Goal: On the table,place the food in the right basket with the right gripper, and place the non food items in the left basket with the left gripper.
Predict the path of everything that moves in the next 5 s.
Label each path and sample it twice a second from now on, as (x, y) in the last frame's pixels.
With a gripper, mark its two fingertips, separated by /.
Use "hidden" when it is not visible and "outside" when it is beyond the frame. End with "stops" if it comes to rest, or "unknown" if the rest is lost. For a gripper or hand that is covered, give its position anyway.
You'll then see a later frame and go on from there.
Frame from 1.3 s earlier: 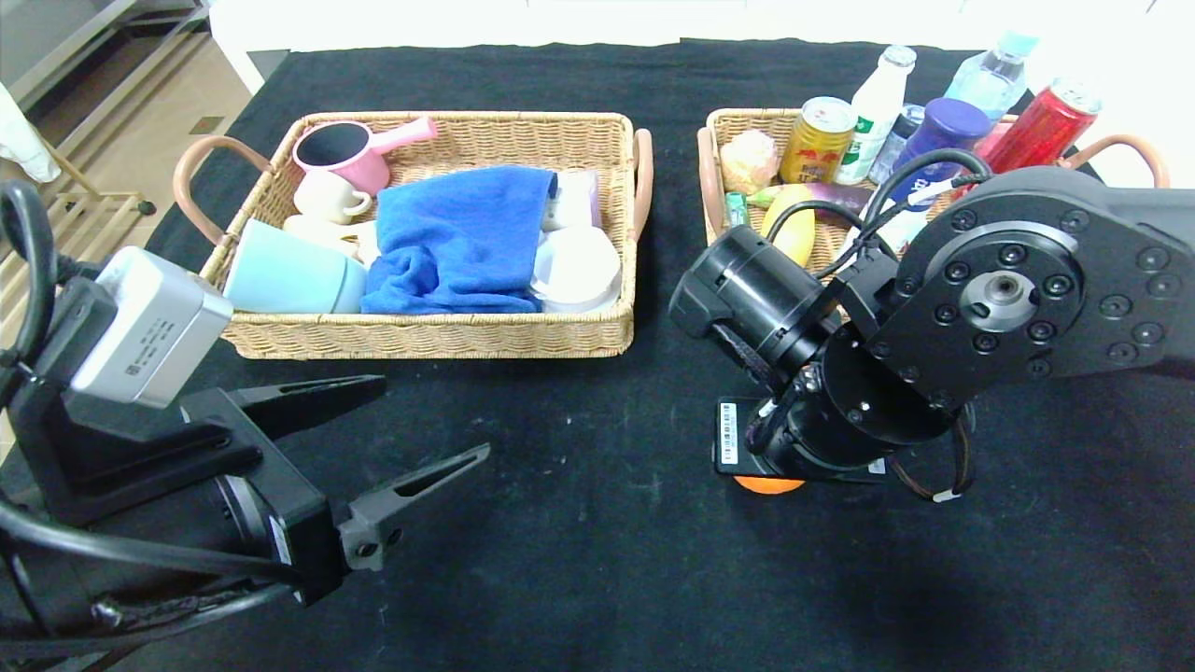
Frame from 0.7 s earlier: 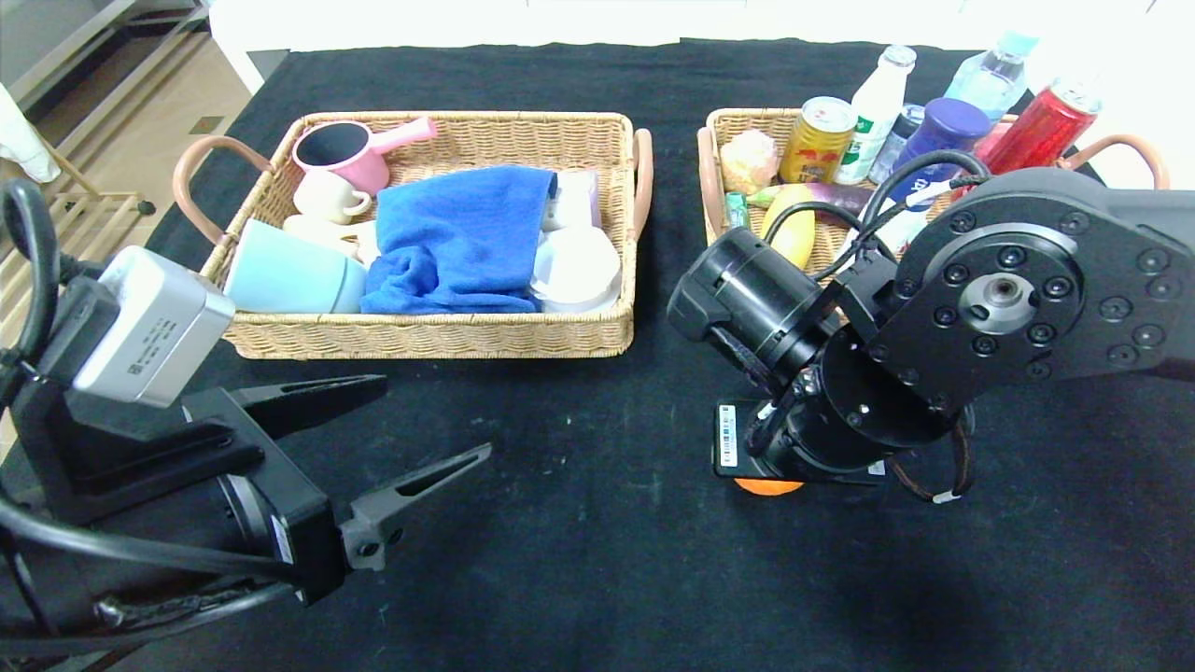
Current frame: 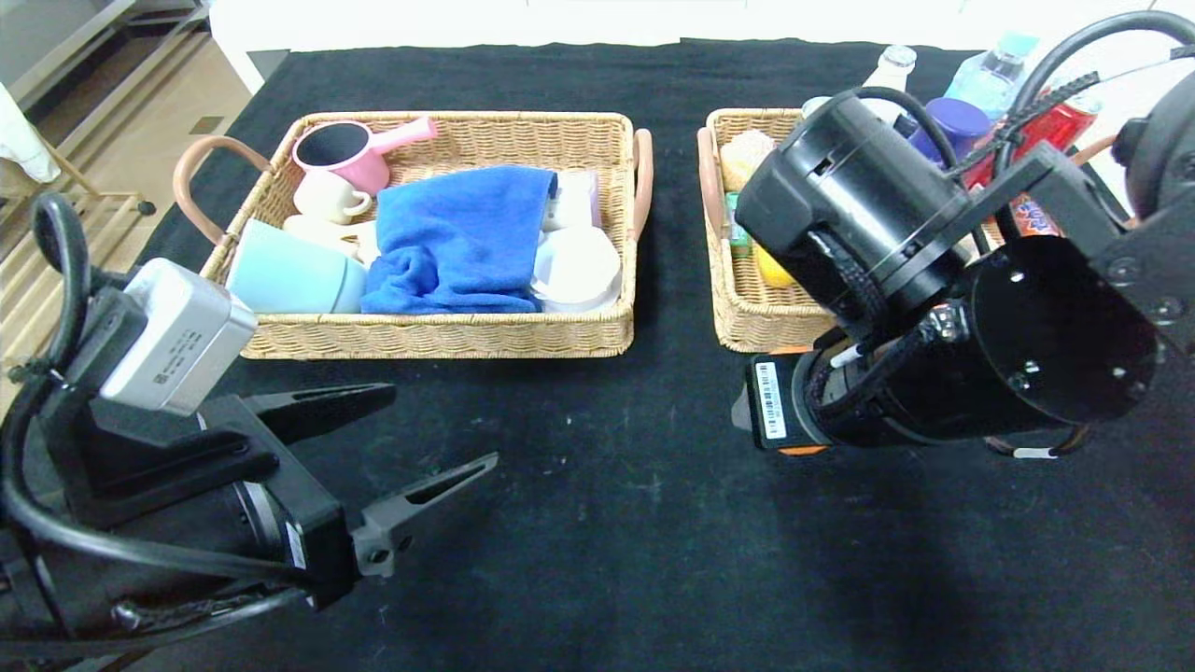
orange: (797, 401) (811, 324) (794, 224) (790, 203) (786, 192) (786, 250) (796, 279) stops
left gripper: (396, 390)/(497, 457) (401, 394)/(502, 459) (396, 388)/(499, 457) (395, 388)/(498, 457) (394, 388)/(497, 457) (394, 387)/(497, 456) (395, 388)/(498, 457) (398, 388)/(500, 457) (395, 388)/(497, 457) (297, 415)/(410, 484) (165, 450)/(292, 521)
right gripper: (734, 413)/(827, 409) (753, 335)/(843, 326) (730, 241)/(823, 224) (729, 220)/(820, 206) (728, 202)/(819, 191) (724, 204)/(828, 194) (723, 208)/(835, 198) (726, 216)/(840, 210) (770, 240)/(875, 227) (891, 327)/(984, 290) (1040, 436)/(1119, 369)

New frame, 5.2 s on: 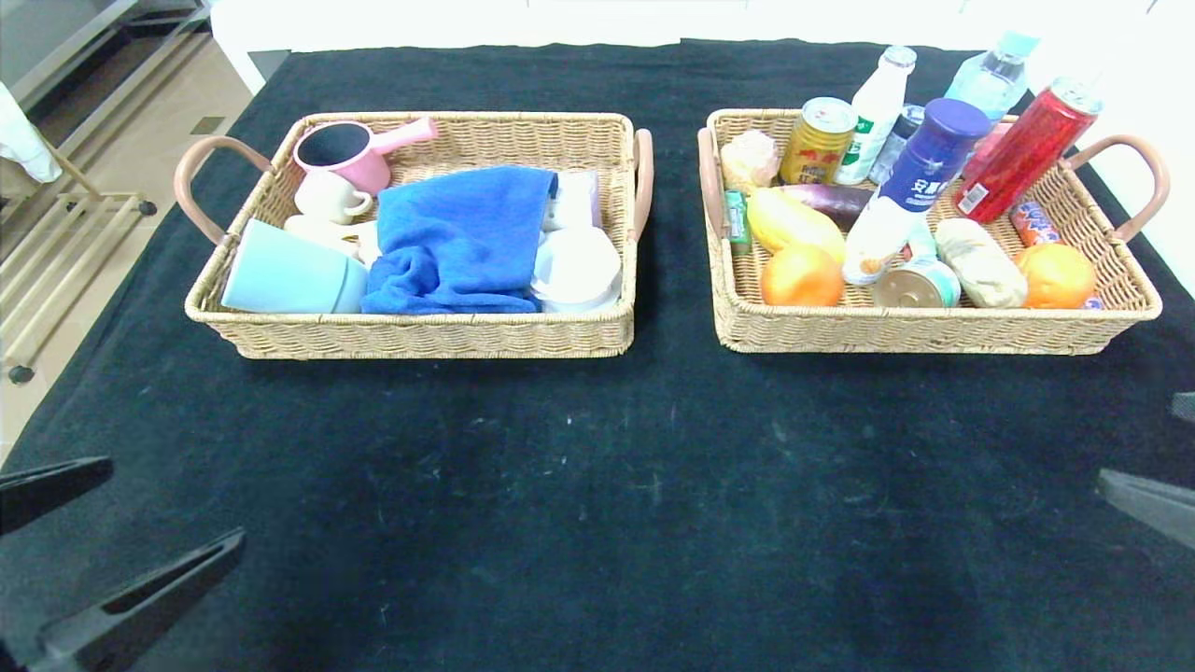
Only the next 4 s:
left gripper: (112, 465)/(245, 536) (0, 491)/(77, 566) outside outside outside outside outside outside outside
right gripper: (1100, 480)/(1173, 401) (1176, 581)/(1193, 498) outside outside outside outside outside outside outside

